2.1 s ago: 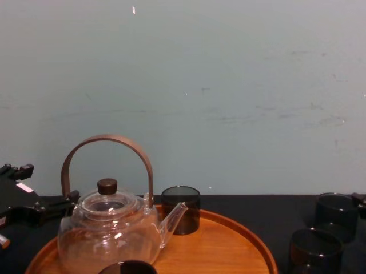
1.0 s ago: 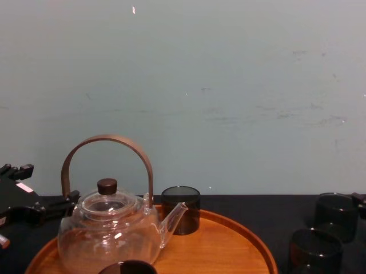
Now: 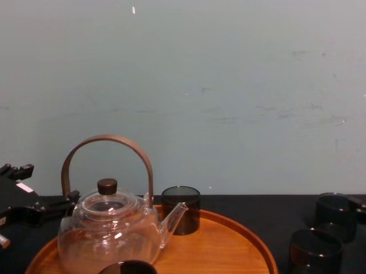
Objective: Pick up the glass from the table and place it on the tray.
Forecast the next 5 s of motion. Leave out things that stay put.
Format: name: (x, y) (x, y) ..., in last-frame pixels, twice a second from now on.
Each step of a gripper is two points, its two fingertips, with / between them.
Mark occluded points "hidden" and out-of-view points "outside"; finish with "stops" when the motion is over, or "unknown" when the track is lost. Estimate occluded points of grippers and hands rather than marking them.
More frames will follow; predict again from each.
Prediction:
dark smoked glass cup: (316, 257) (316, 257) (316, 257) (316, 257) (316, 257) (316, 257) (314, 257) (309, 258) stops
right gripper: (351, 203)/(365, 182) (351, 223)/(365, 201) (337, 250)/(365, 225) (325, 261)/(361, 236) (317, 264)/(354, 239) (307, 266)/(344, 241) (292, 264)/(329, 241) (283, 262)/(320, 239) (282, 262)/(318, 238) stops

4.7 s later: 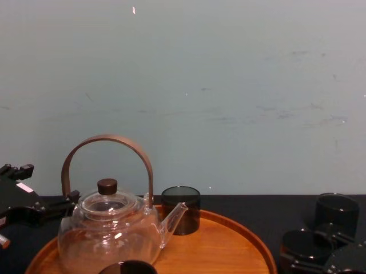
dark smoked glass cup: (307, 258) (307, 258) (308, 249) (303, 231) (282, 224) (250, 237) (222, 248) (214, 256) (211, 262) (201, 267) (197, 271)
right gripper: (283, 261)/(316, 239) (283, 261)/(316, 239) (284, 250)/(312, 228) (278, 228)/(312, 206) (257, 223)/(290, 197) (224, 239)/(259, 211) (196, 255)/(232, 224) (189, 267)/(224, 233) (186, 272)/(221, 239) (176, 273)/(211, 245) (172, 273)/(206, 252)

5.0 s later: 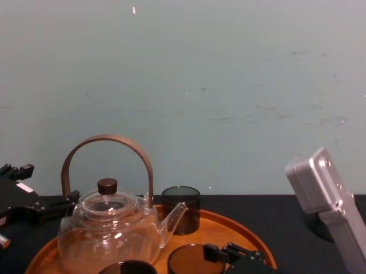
right gripper: (172, 273)/(206, 252) (171, 273)/(207, 253) (170, 273)/(208, 255) (170, 273)/(208, 256) (180, 273)/(219, 259) (189, 273)/(230, 261) (225, 273)/(265, 258) (287, 264)/(325, 240) (330, 245)/(364, 222) (338, 231)/(365, 210) (347, 217)/(365, 199)

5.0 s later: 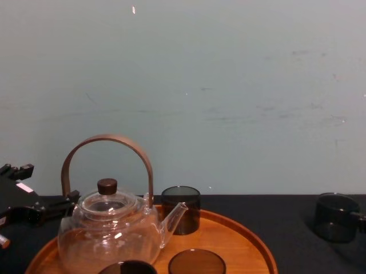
dark smoked glass cup: (336, 217) (336, 217) (336, 217) (335, 217) (334, 216) (334, 216) (334, 216) (334, 216) (333, 216) (330, 210) (320, 201)
right gripper: (347, 217)/(365, 199) (338, 217)/(365, 199) (328, 215)/(360, 200) (318, 210)/(350, 197) (314, 207)/(346, 194) (314, 207)/(346, 194) (315, 207)/(347, 194) (315, 207)/(346, 194) (315, 207)/(346, 194) (312, 201)/(342, 187) (302, 192)/(332, 177)

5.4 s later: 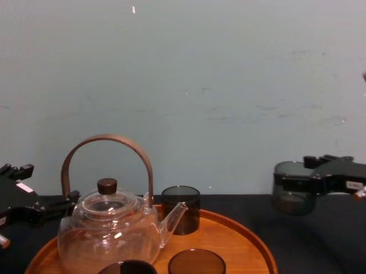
dark smoked glass cup: (295, 188) (253, 186) (230, 195) (225, 209) (223, 220) (222, 228) (222, 231) (222, 232) (222, 237) stops
right gripper: (276, 179)/(306, 162) (235, 176)/(265, 158) (211, 186)/(241, 166) (206, 200)/(236, 180) (204, 212)/(233, 191) (203, 219)/(231, 198) (202, 221)/(231, 200) (202, 222)/(232, 201) (203, 222)/(235, 200) (218, 215)/(250, 191) (259, 204)/(293, 180)

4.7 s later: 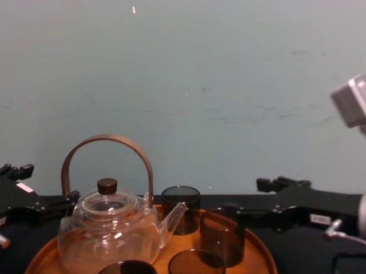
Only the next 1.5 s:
right gripper: (226, 211)/(260, 185) (281, 199)/(315, 177) (307, 196)/(342, 177) (313, 199)/(348, 180)

